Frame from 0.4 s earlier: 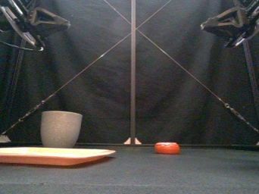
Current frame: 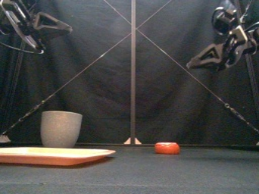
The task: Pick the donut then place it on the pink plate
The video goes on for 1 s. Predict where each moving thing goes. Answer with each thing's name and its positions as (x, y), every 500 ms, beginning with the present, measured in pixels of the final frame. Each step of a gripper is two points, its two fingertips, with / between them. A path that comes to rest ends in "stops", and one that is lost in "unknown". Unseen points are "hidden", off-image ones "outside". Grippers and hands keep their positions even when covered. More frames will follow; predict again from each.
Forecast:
left gripper: (72, 29)/(71, 31) (71, 32)/(70, 35) (70, 34)/(69, 37)
right gripper: (187, 65)/(188, 67) (176, 93)/(177, 100) (168, 118)/(172, 124)

